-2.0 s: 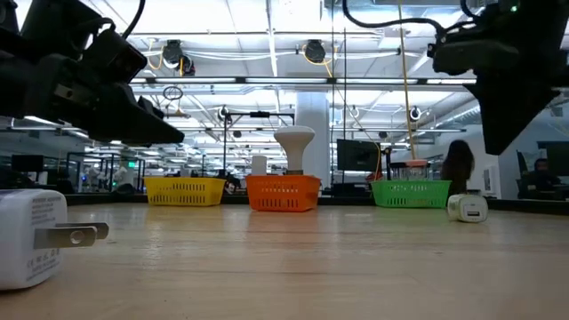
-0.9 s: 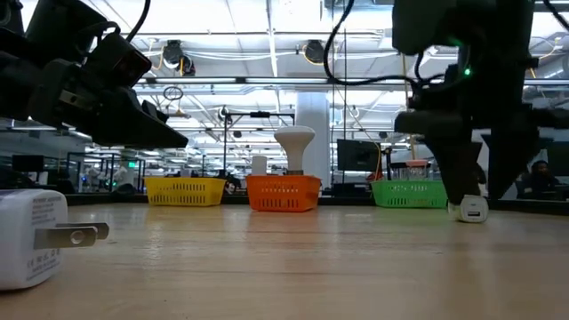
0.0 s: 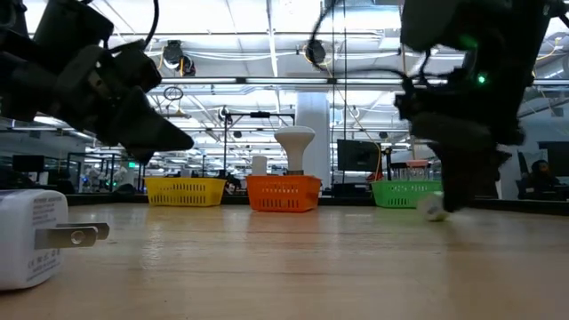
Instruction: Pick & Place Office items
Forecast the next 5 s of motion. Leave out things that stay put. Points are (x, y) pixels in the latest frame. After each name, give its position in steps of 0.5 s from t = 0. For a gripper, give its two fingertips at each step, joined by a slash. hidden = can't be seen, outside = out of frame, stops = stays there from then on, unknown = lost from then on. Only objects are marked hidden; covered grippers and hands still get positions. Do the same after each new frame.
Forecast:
small white USB charger: (433, 206) (421, 207) (421, 207) (419, 207) (415, 163) (343, 182) (293, 190) (252, 190) (231, 177) (229, 175) (211, 114)
robot's left gripper: (190, 142)/(188, 140) (190, 144)/(186, 137) (192, 146)/(183, 136) (188, 149)/(178, 140) (191, 150)/(182, 142) (186, 162)/(177, 155) (188, 159)/(179, 152) (225, 171)/(214, 162) (230, 178)/(220, 169) (230, 174)/(225, 168) (208, 107)/(196, 90)
robot's right gripper: (450, 208)/(455, 205) (437, 196)/(441, 192) (435, 197)/(424, 182) (427, 218)/(418, 209) (418, 164)/(416, 162) (375, 198)/(374, 195) (284, 205)/(289, 204) (258, 197)/(265, 198) (237, 184)/(245, 188) (239, 177)/(249, 180) (233, 111)/(241, 97)

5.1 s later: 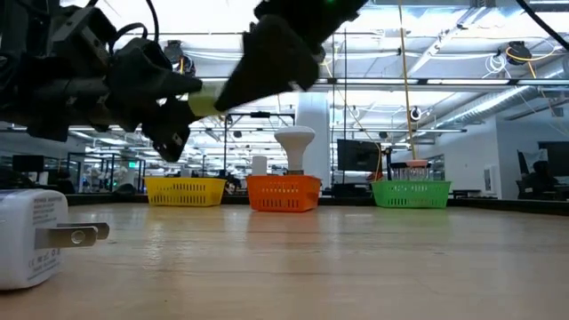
small white USB charger: (207, 99) (210, 90) (211, 86) (232, 96) (265, 114) (298, 133) (307, 146) (301, 156) (294, 165) (293, 172) hidden
robot's left gripper: (208, 104)/(196, 86) (212, 95)/(199, 75) (214, 94)/(201, 75) (215, 103)/(197, 77) (187, 132)/(173, 116) (188, 133)/(178, 123) stops
robot's right gripper: (221, 106)/(230, 90) (213, 113)/(222, 92) (215, 94)/(220, 80) (213, 90)/(220, 78) (265, 95)/(273, 91) (305, 137)/(313, 138) (300, 150)/(308, 152) (296, 161)/(304, 162) (293, 167)/(301, 167) (294, 170)/(301, 170) (296, 172)/(303, 172)

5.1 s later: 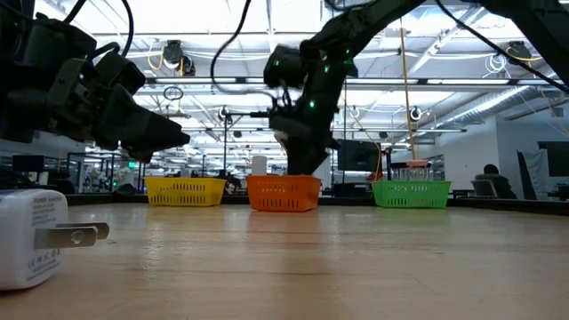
robot's left gripper: (187, 137)/(178, 128) (187, 137)/(178, 128) (187, 139)/(178, 130) (185, 143)/(177, 135) (187, 142)/(178, 133) (187, 142)/(178, 132) (167, 116)/(162, 113) (127, 119)/(126, 119) (19, 74)/(15, 72) outside outside
robot's right gripper: (296, 179)/(303, 179) (292, 186)/(301, 186) (293, 175)/(302, 174) (285, 134)/(285, 134) (310, 110)/(310, 110) (357, 99)/(357, 100) (362, 102)/(362, 102) stops

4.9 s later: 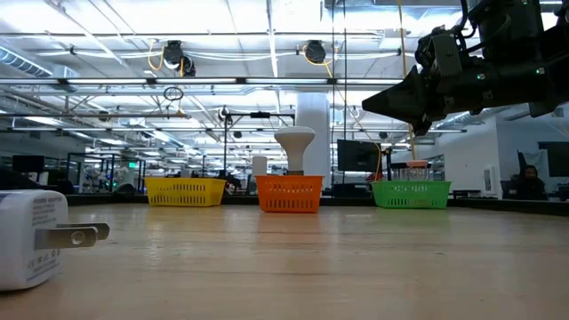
black-capped hourglass with orange sand: hidden hidden hidden hidden hidden hidden (263, 101) (333, 148) (352, 170) (352, 173) (353, 176)
robot's left gripper: outside outside outside outside outside (121, 34)/(80, 21) (278, 79)/(272, 72) (342, 129)/(344, 125) (361, 152)/(364, 148) (359, 157)/(364, 151) (349, 162)/(350, 160)

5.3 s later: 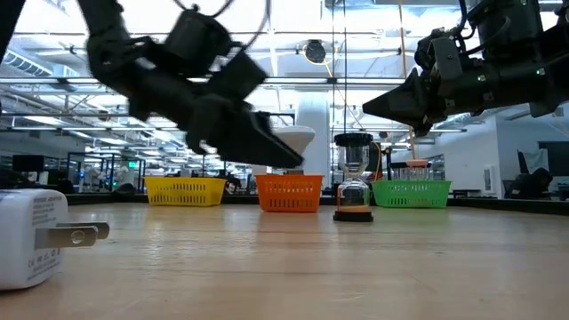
black-capped hourglass with orange sand: (353, 178) (353, 178) (353, 178) (353, 178) (353, 178) (353, 178) (346, 177) (360, 192) (371, 201) (372, 201) (387, 200)
robot's left gripper: (305, 162)/(298, 165) (218, 141)/(214, 140) (214, 142)/(210, 141) stops
robot's right gripper: (363, 106)/(363, 106) (362, 101)/(362, 101) (360, 64)/(360, 64) (322, 104)/(322, 104) (339, 105)/(340, 105) (342, 102)/(351, 111) (334, 134)/(349, 141) (333, 140)/(348, 143) (374, 165)/(359, 159) (357, 216)/(340, 204) (351, 213)/(344, 208)

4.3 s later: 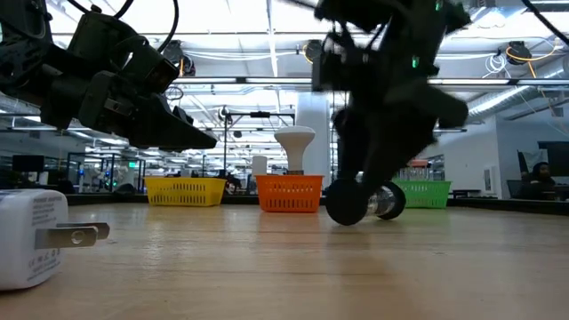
black-capped hourglass with orange sand: (366, 201) (381, 200) (385, 200) (382, 201) (381, 199) (354, 181) (311, 177) (280, 177) stops
robot's right gripper: (364, 196)/(345, 187) (352, 214)/(343, 207) (337, 174)/(330, 166) (388, 181)/(365, 168) (376, 221)/(355, 206) (320, 168)/(317, 160) (306, 127)/(314, 133) (256, 144)/(267, 149) (263, 151)/(279, 155) (297, 97)/(315, 113) (267, 121)/(284, 129)

